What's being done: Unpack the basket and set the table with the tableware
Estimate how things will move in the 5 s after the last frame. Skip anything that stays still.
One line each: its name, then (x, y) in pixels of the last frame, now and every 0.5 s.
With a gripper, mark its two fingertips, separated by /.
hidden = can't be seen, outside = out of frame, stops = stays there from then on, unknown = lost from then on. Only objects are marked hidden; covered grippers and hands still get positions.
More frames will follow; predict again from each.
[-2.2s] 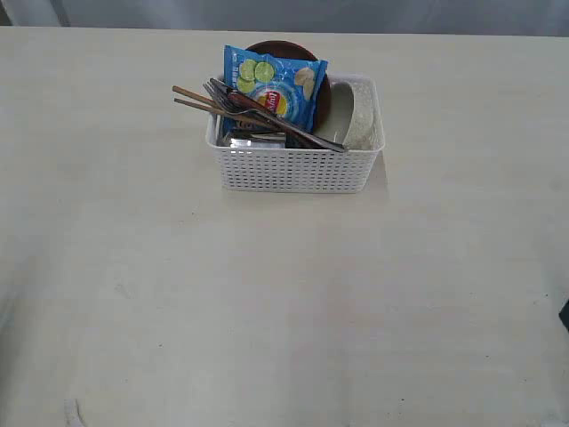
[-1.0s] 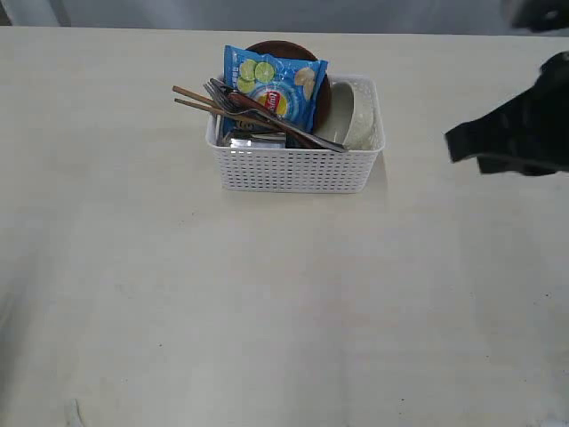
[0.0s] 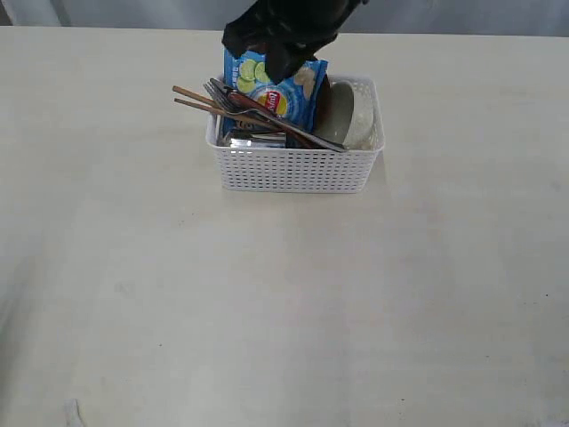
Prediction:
metal fork: (274, 117) (274, 117) (274, 117) (273, 115) (270, 101) (213, 121) (121, 164) (140, 242) (152, 252) (158, 248) (164, 243)
robot's right gripper: (274, 76)/(281, 72) (243, 111)/(271, 95) (258, 118)/(281, 101) (264, 141)/(286, 124) (274, 132)/(276, 130) (233, 101)/(236, 100) (112, 160)/(118, 159) (142, 249)/(146, 249) (155, 258)/(159, 257) (157, 245)/(161, 245) (166, 247)/(171, 247)

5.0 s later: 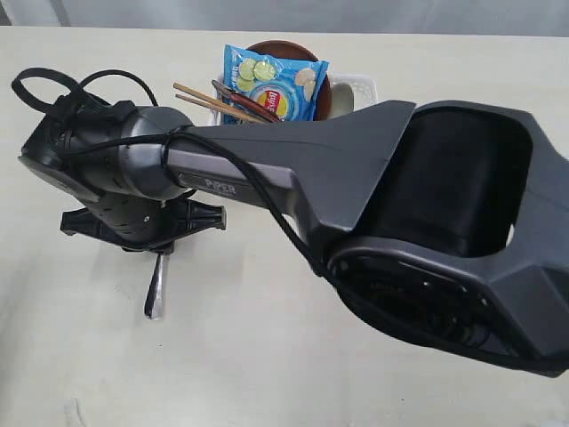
metal fork: (164, 243) (169, 242) (174, 240) (182, 240) stops
robot's right gripper: (166, 247)/(171, 247) (167, 246)/(171, 246) (176, 245)/(180, 245) (185, 245)/(189, 245) (172, 246)/(196, 243) (158, 237)/(193, 232) (147, 129)/(150, 128) (282, 79)/(282, 79) (246, 115)/(264, 100) (231, 140)/(265, 108) (236, 125)/(269, 92)

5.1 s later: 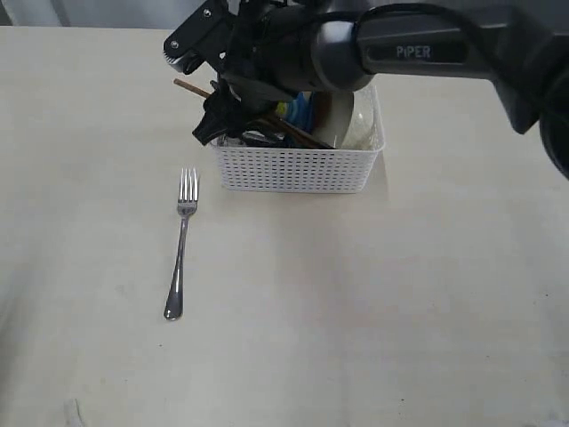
metal table knife: (274, 117) (275, 117) (277, 100) (279, 75) (284, 25) (315, 1) (427, 14) (499, 107) (496, 206) (476, 226) (467, 229)
red-brown wooden spoon: (277, 122) (279, 123) (281, 113) (282, 96) (281, 49) (305, 19) (409, 37) (480, 133) (485, 228) (461, 239) (443, 238)
wooden chopstick: (248, 112) (255, 113) (264, 96) (271, 71) (275, 23) (305, 0) (415, 16) (487, 102) (486, 196) (449, 218) (429, 223)
wooden chopstick: (249, 115) (254, 115) (262, 101) (270, 82) (272, 82) (261, 107) (253, 119) stops
robot's right gripper: (234, 125)/(267, 93) (244, 126)/(260, 110) (253, 90)/(258, 85) (245, 45)/(252, 39) (241, 11)/(248, 6) outside outside (494, 83)/(503, 82) (465, 183)/(473, 183) (457, 188)/(466, 188) (446, 195)/(472, 196)

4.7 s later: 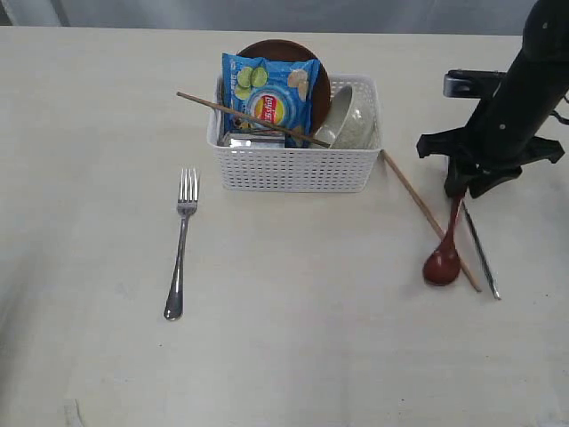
metal table knife: (470, 228) (464, 230) (464, 230) (464, 230) (464, 230) (464, 230) (465, 228) (468, 221) (471, 214) (456, 215) (414, 227)
red-brown wooden spoon: (449, 237) (438, 239) (438, 239) (438, 239) (438, 239) (438, 239) (437, 239) (435, 239) (433, 239) (431, 238) (427, 236)
robot's right gripper: (447, 193)/(472, 194) (450, 185)/(477, 186) (445, 217)/(474, 219) (479, 232)/(509, 229) (460, 221)/(489, 219) (460, 226)/(489, 224) (455, 227)/(484, 225) (447, 227)/(469, 225) (453, 218)/(465, 217) (477, 191)/(489, 190) (457, 193)/(470, 191)

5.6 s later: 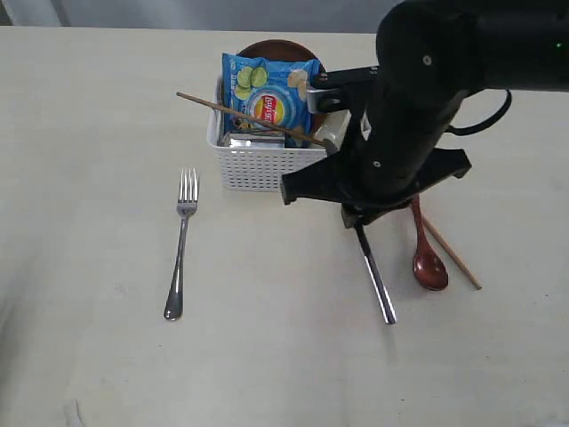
metal table knife: (363, 241) (255, 236) (121, 271) (130, 265) (139, 258) (147, 252) (149, 247) (156, 246) stops
robot's right gripper: (354, 221)/(367, 219) (245, 203)/(259, 202) (122, 242)/(137, 242) (111, 240)/(125, 242) (147, 238)/(160, 239) (143, 240)/(156, 241) (143, 234)/(161, 236) (129, 220)/(153, 222) (132, 118)/(161, 114) (246, 92)/(264, 76) (224, 123)/(247, 93)

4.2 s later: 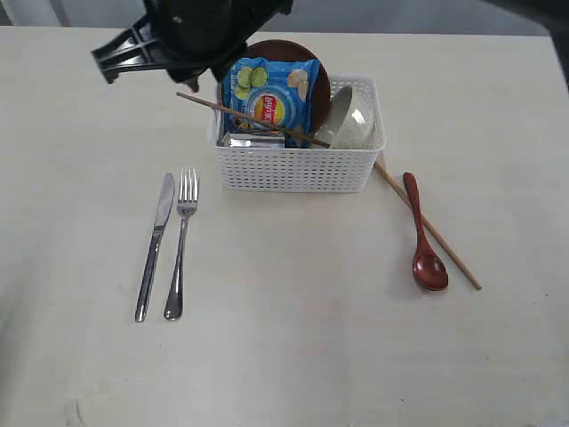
wooden chopstick: (253, 119) (253, 119) (253, 119) (253, 114) (289, 67) (353, 92) (419, 183) (468, 236) (485, 235) stops
robot's right gripper: (191, 87)/(216, 76) (230, 98)/(245, 81) (238, 127)/(261, 97) (238, 121)/(243, 115) (230, 38)/(235, 32) (424, 10)/(431, 7) (471, 189)/(477, 189) (427, 203)/(465, 201) (392, 40)/(427, 40) (304, 50)/(337, 42) (289, 62)/(322, 55)

